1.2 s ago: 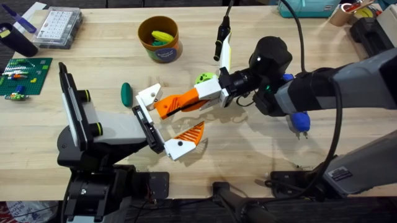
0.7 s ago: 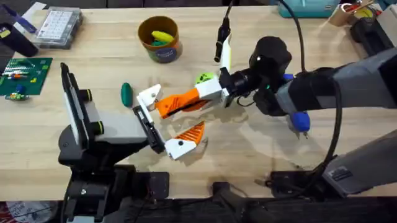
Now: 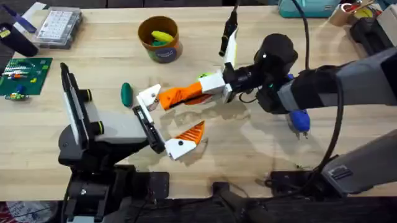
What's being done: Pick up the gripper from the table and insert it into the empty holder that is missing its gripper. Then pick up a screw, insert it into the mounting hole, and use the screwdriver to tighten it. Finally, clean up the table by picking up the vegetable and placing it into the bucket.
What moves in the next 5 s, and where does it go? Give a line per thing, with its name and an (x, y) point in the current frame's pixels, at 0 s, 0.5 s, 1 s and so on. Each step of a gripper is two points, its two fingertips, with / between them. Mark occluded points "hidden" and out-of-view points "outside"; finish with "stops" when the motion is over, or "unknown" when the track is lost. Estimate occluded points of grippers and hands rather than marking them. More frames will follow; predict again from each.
orange gripper finger: (181, 98) (178, 97) (175, 98) (172, 99) (173, 99) (174, 101) stops
robot's left gripper: (185, 94)/(204, 123) (186, 95)/(205, 125) (187, 97)/(205, 126) (188, 99)/(205, 129) (187, 98)/(205, 127) (189, 100)/(206, 131) (192, 104)/(207, 136) stops
robot's right gripper: (183, 97)/(183, 97) (182, 97)/(182, 97) (174, 98)/(174, 98) (171, 99)/(171, 99) (170, 98)/(170, 98) (165, 100)/(167, 103) (168, 92)/(173, 101) (175, 91)/(180, 103) (181, 99)/(182, 101) stops

